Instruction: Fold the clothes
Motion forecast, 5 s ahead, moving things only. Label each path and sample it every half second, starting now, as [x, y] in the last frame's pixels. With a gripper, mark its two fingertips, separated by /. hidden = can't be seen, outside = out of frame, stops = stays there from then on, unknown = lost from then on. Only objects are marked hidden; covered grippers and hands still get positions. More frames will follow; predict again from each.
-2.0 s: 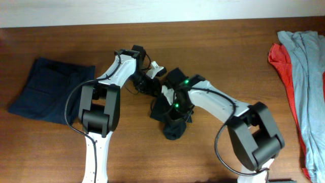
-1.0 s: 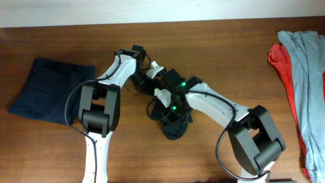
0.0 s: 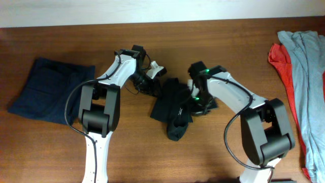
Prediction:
black garment: [174, 107] [173, 107] [176, 106] [178, 106] [180, 106] [184, 105] [188, 107] [187, 107] [168, 95] [137, 90] [98, 90]
robot's left gripper: [161, 96]/[163, 97] [161, 96]/[163, 97] [161, 96]/[163, 96] [161, 96]/[163, 96] [161, 96]/[163, 96] [158, 91]/[165, 92] [156, 89]/[168, 90] [179, 101]/[187, 101] [173, 101]/[174, 101] [89, 64]/[90, 64] [33, 86]/[38, 83]
robot's right gripper: [193, 116]/[193, 116] [162, 106]/[163, 105] [209, 104]/[209, 104] [170, 107]/[170, 107] [203, 123]/[203, 123] [207, 112]/[217, 112] [197, 103]/[207, 103] [211, 92]/[225, 91] [211, 94]/[225, 93] stops

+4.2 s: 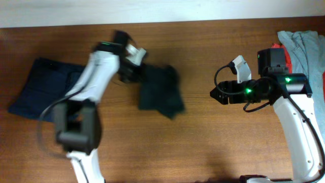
black garment: [160, 90] [121, 90] [82, 90] [51, 90] stops
robot's left gripper: [146, 80]/[147, 80] [61, 72]/[62, 71] [27, 95]/[47, 80] [67, 58]/[95, 63] [50, 70]/[90, 81] [52, 80]/[91, 91] [54, 91]/[91, 102] [54, 91]/[91, 102] [54, 91]/[91, 102] [54, 91]/[91, 102] [61, 69]/[98, 79]
robot's right gripper: [211, 94]/[225, 93] [211, 95]/[225, 94] [212, 97]/[225, 97] [223, 81]/[242, 78] [231, 85]/[259, 73] [225, 84]/[251, 72] [232, 112]/[262, 94] [226, 125]/[253, 116] [216, 129]/[240, 119] stops

